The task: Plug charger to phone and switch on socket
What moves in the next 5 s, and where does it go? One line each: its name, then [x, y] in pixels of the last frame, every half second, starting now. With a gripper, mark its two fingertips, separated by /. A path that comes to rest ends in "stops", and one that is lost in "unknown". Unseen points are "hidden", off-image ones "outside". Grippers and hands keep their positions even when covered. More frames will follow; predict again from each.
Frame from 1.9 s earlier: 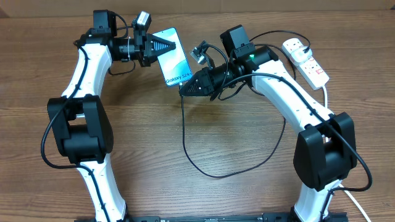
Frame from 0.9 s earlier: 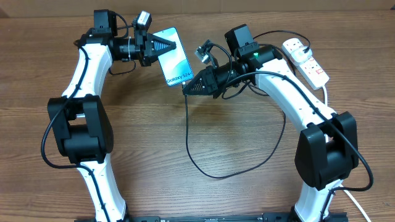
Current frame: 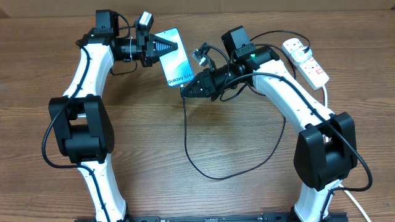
blue-screen Galaxy phone: [174, 57] [174, 57] [174, 58] [173, 59] [173, 60] [171, 54] [162, 52] stops
black charging cable: [249, 101] [249, 101] [250, 101] [253, 100] [257, 99] [257, 99] [259, 100] stops
robot's left gripper: [177, 47]/[177, 47] [177, 47]/[177, 47] [177, 48]/[177, 48] [176, 49]/[176, 49] [175, 49]/[175, 49] [171, 43]/[171, 43] [163, 42]/[163, 42] stops
robot's right gripper: [184, 95]/[184, 95] [184, 94]/[184, 94] [184, 94]/[184, 94] [188, 92]/[188, 92] [191, 89]/[191, 89] [197, 91]/[197, 91] [204, 99]/[204, 99] [204, 103]/[211, 104] [201, 99]/[212, 101] [208, 95]/[228, 96] [205, 101]/[222, 102]

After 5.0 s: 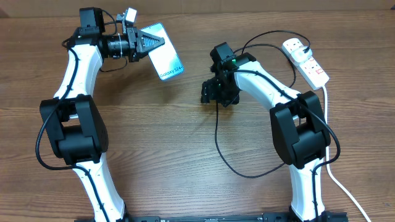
blue-screen Galaxy phone: [162, 52] [162, 50] [162, 49] [162, 44] [162, 43] [168, 44] [171, 49] [174, 50] [174, 48] [177, 48] [179, 48]
black charging cable: [260, 101] [260, 101] [259, 101] [255, 98] [251, 98] stops
robot's left gripper: [163, 42]/[163, 42] [163, 42]/[163, 42] [163, 41]/[163, 41] [163, 33]/[163, 33] [163, 32]/[163, 32] [168, 34]/[168, 34] [173, 40]/[173, 40] [175, 40]/[175, 40] [175, 37]/[175, 36] [180, 38]/[180, 38] [181, 38]/[181, 38]
robot's right gripper: [205, 101]/[222, 102] [209, 101]/[217, 101] [207, 104]/[207, 104] [197, 89]/[197, 89] [184, 96]/[184, 96] [178, 92]/[178, 92] [188, 88]/[188, 88] stops

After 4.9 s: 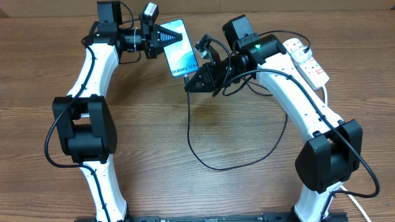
robot's right gripper: [188, 89]/[188, 89] [189, 89]/[189, 89] [189, 87]/[189, 87] [198, 88]/[198, 88] [196, 88]/[196, 88] [193, 89]/[193, 89] [191, 90]/[191, 90] [190, 89]/[190, 89] [192, 88]/[192, 88] [193, 86]/[193, 86] [191, 80]/[191, 80]

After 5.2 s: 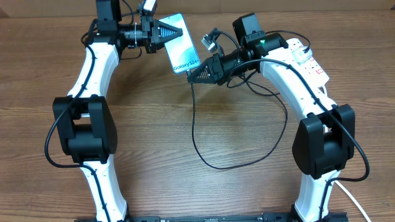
blue-screen Galaxy phone: [180, 44] [185, 50] [187, 57] [188, 67] [177, 74] [174, 84] [174, 91] [174, 97] stops
black charging cable: [251, 96] [252, 98] [252, 100] [252, 103] [250, 105] [249, 107] stops
robot's left gripper: [182, 34]/[182, 34] [190, 37]/[190, 37] [190, 46]/[190, 46] [188, 58]/[188, 58] [176, 67]/[176, 67] [177, 82]/[177, 82] [176, 89]/[177, 88] [172, 91]/[176, 90] [171, 91]/[177, 88] [169, 92]/[176, 88] [163, 94]/[170, 91]
robot's right gripper: [190, 79]/[191, 79] [195, 76]/[199, 77] [231, 59]/[238, 63] [231, 65]/[240, 69] [231, 67]/[242, 70] [230, 69]/[241, 72] [223, 74]/[235, 76] [223, 74]/[235, 77] [224, 75]/[237, 77] stops

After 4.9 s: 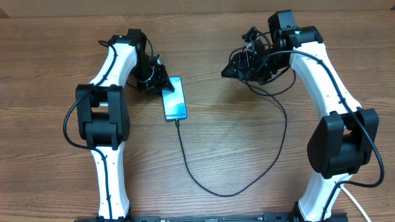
robot's left gripper: [164, 93]/[171, 90] [159, 95]/[166, 92] [144, 88]/[154, 86] [128, 37]/[144, 34] [115, 26]/[149, 20] stops
robot's right gripper: [224, 75]/[238, 77] [224, 75]/[239, 77] [224, 75]/[241, 77] [278, 45]/[303, 56] [335, 36]/[359, 55] [328, 46]/[352, 60] [321, 55]/[345, 67] [315, 57]/[338, 69] [313, 58]/[336, 70] stops

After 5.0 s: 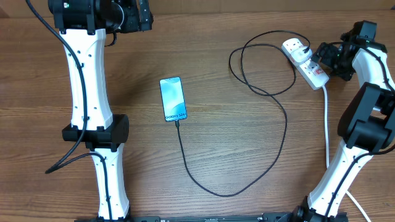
robot's right gripper: [312, 59]/[334, 72] [310, 60]/[332, 73] [308, 66]/[331, 78] [338, 41]/[369, 57] [334, 63]/[372, 78] [338, 80]/[381, 91] [318, 87]/[361, 86] [289, 112]/[324, 107] [280, 121]/[313, 117] [276, 126]/[308, 122] [276, 126]/[308, 122]

